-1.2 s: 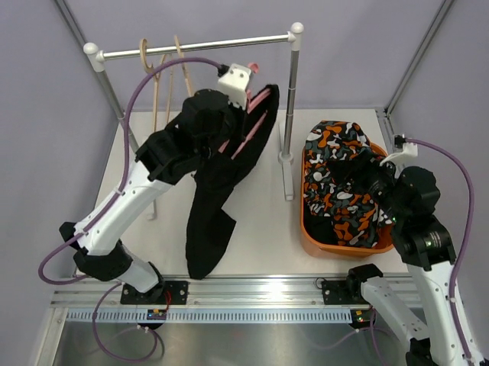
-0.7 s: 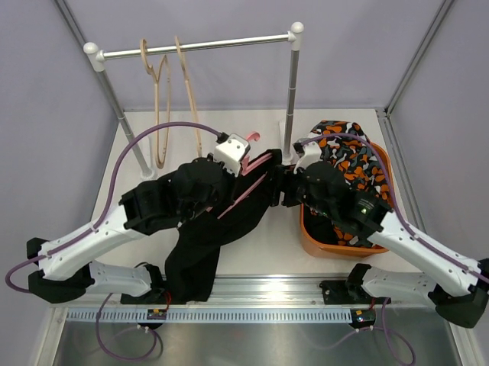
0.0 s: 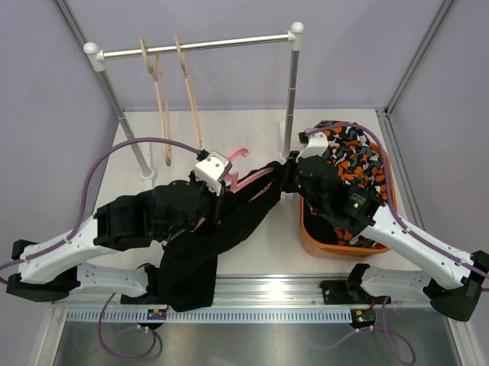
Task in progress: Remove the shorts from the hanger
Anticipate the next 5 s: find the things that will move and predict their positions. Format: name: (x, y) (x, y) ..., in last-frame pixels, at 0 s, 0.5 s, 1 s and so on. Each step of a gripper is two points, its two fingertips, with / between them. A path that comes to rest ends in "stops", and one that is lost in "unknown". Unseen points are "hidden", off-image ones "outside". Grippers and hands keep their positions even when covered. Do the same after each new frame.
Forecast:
black shorts: (209, 233) (214, 229) (218, 245) (267, 220) (383, 133) (384, 173) (343, 186) (333, 204) (336, 208) stops
pink plastic hanger: (233, 192) (231, 197) (238, 183) (239, 164) (224, 160) (232, 166) (232, 168) (231, 161) (233, 121) (230, 96) (230, 81)
robot's left gripper: (231, 192)/(231, 193) (223, 200)/(224, 200) (226, 187)/(227, 188) (229, 154)/(229, 154) (214, 157)/(215, 157) (228, 162)/(228, 162) (228, 162)/(228, 163) (228, 153)/(229, 153) (232, 107)/(233, 107) (229, 82)/(229, 82) (228, 71)/(228, 71)
robot's right gripper: (279, 169)/(279, 169) (297, 150)/(297, 150) (273, 190)/(273, 190) (269, 179)/(269, 179) outside (372, 98)/(372, 98) (382, 124)/(382, 124) (341, 187)/(347, 188) (330, 180)/(350, 184) (334, 177)/(355, 180) (336, 178)/(358, 180)

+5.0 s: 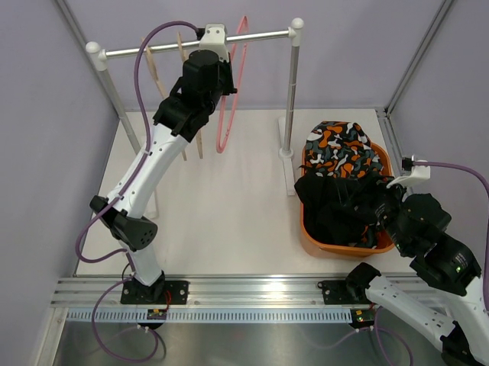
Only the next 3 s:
pink plastic hanger: (231, 82) (225, 78) (222, 79) (221, 91) (220, 91) (224, 92) (225, 93)
robot's left gripper: (228, 72)/(228, 72) (221, 64)/(221, 64) (222, 75)/(225, 75) (211, 69)/(227, 69) (211, 77)/(234, 81) (194, 163)/(213, 172) unknown
robot's right gripper: (337, 178)/(358, 180) (335, 179)/(357, 180) (334, 182)/(357, 184) (334, 183)/(357, 184) (333, 184)/(359, 184) (322, 187)/(348, 186) unknown

